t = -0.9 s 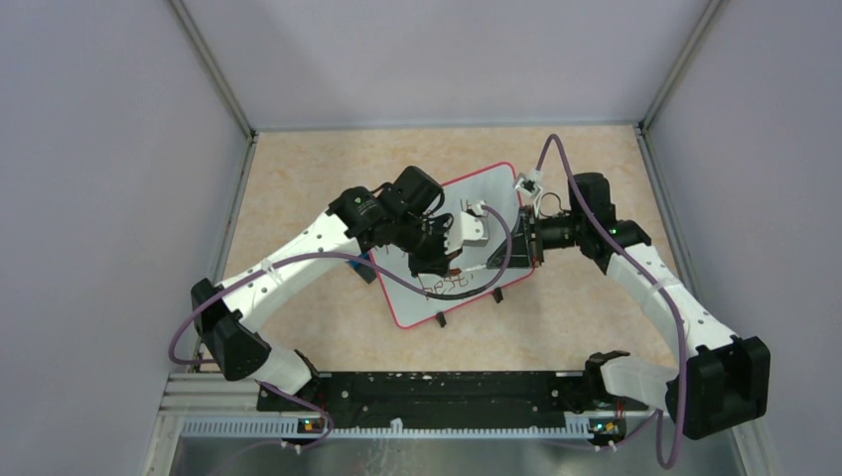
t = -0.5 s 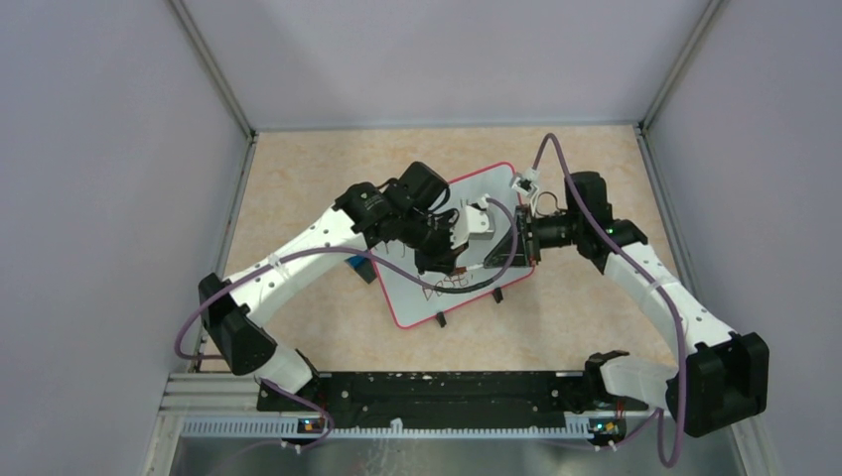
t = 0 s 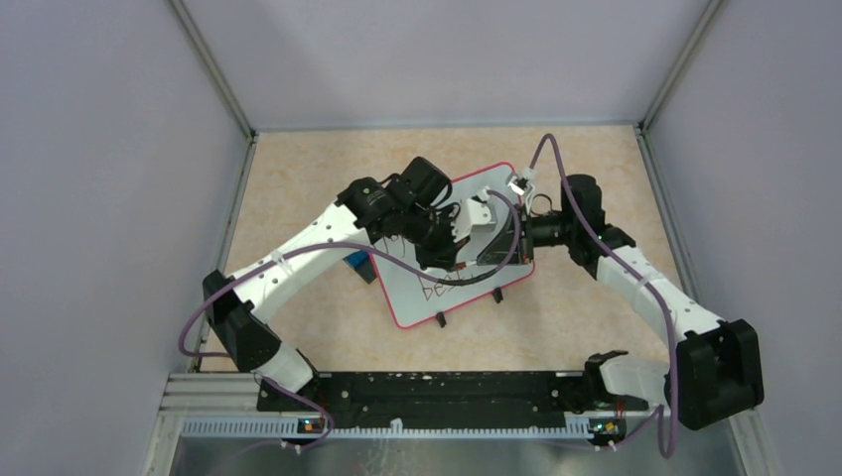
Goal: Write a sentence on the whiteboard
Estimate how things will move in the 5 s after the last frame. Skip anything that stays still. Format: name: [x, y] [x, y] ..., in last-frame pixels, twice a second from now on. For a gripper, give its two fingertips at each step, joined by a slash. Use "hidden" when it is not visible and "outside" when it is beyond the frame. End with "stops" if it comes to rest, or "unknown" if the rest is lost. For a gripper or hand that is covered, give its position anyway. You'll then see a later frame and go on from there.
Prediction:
white marker with red-brown cap: [479, 262] [472, 258] [476, 261] [478, 263] [478, 264] [479, 264] [481, 287] [478, 295] [476, 291] [497, 268] [539, 231]
robot's left gripper: [455, 268]/[455, 268] [446, 231]/[450, 257] [441, 258]/[444, 280] [449, 276]/[449, 277] [450, 278]/[450, 278] [449, 280]/[449, 280] [442, 277]/[442, 277] [436, 278]/[436, 278] [435, 273]/[434, 274] [437, 225]/[434, 271] [388, 164]/[414, 194]
robot's right gripper: [476, 259]/[476, 258] [473, 254]/[473, 253] [472, 258]/[472, 257] [470, 261]/[470, 260] [469, 263]/[469, 262] [468, 264]/[468, 264] [482, 259]/[483, 244] [471, 298]/[471, 284] [466, 297]/[466, 296] [479, 266]/[479, 266] [527, 215]/[528, 215]

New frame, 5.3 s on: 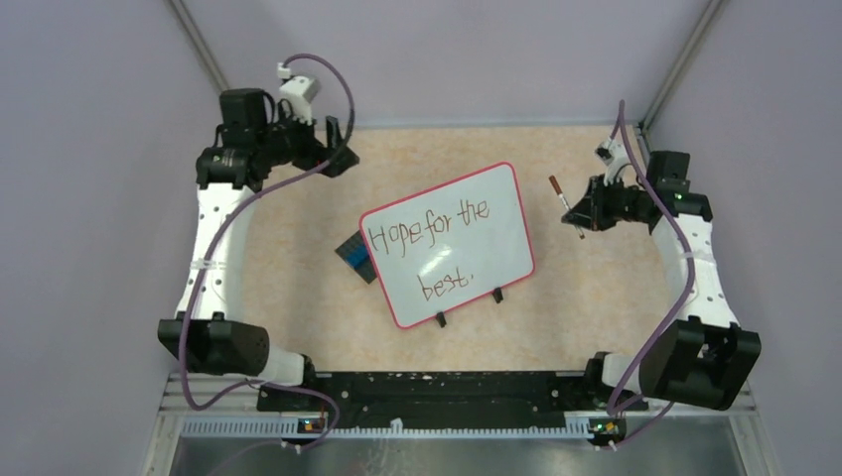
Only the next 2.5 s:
white marker with red-brown cap: [567, 206] [579, 243] [582, 255] stops
robot's left gripper: [327, 147]/[357, 157] [301, 189]/[328, 188] [307, 195]/[333, 196] [309, 196]/[334, 198] [302, 174]/[328, 177] [254, 127]/[288, 130]
robot's right gripper: [564, 218]/[565, 218] [578, 255]/[580, 255] [581, 266]/[584, 266] [576, 267]/[587, 267] [575, 204]/[601, 202] [613, 145]/[641, 143]

